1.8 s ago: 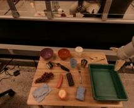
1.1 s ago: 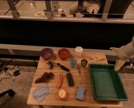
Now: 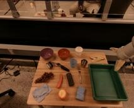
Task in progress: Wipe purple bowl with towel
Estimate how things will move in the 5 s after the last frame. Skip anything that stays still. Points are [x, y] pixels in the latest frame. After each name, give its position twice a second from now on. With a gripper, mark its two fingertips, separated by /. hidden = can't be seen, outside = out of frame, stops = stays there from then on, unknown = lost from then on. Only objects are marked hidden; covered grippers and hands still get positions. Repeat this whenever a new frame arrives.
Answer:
robot's right gripper: [115, 68]/[110, 50] [113, 71]/[108, 52] [104, 81]/[96, 61] [92, 89]/[82, 69] [81, 95]/[70, 76] [81, 95]/[70, 76] [78, 99]/[67, 79] [66, 100]/[55, 81] [58, 106]/[46, 87] [51, 107]/[38, 90] [48, 102]/[35, 87]

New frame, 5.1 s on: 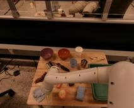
light blue towel: [42, 93] [42, 93] [42, 93] [42, 93] [42, 93] [42, 93] [42, 94] [40, 92] [39, 92] [40, 92] [38, 94]
robot's right gripper: [48, 102]/[36, 87] [47, 103]/[35, 87] [47, 102]/[35, 87] [47, 102]/[35, 86] [45, 102]/[34, 88] [44, 100]/[34, 87] [43, 97]/[38, 90] [42, 95]/[39, 91] [41, 94]/[40, 93] stops

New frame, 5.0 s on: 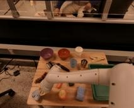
light blue towel: [38, 94] [32, 92] [29, 87] [29, 81] [29, 77] [29, 74] [33, 64] [36, 59] [40, 55] [42, 53] [43, 53]
robot's right gripper: [40, 94]/[39, 93] [36, 92]/[35, 91] [32, 86]/[32, 85] [32, 75]/[31, 74] [32, 75]/[31, 74] [33, 72]/[32, 72] [35, 62]/[34, 62] [40, 56]/[39, 55] [43, 52]/[43, 52] [45, 52]/[44, 51] [45, 52]/[45, 51]

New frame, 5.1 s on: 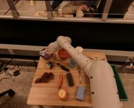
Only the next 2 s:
light blue towel: [43, 53] [45, 51] [44, 50] [40, 50] [39, 50]
robot's right gripper: [46, 52]/[45, 51] [47, 50]/[47, 49] [46, 48]/[45, 47] [42, 48]/[42, 47] [41, 49]/[41, 48]

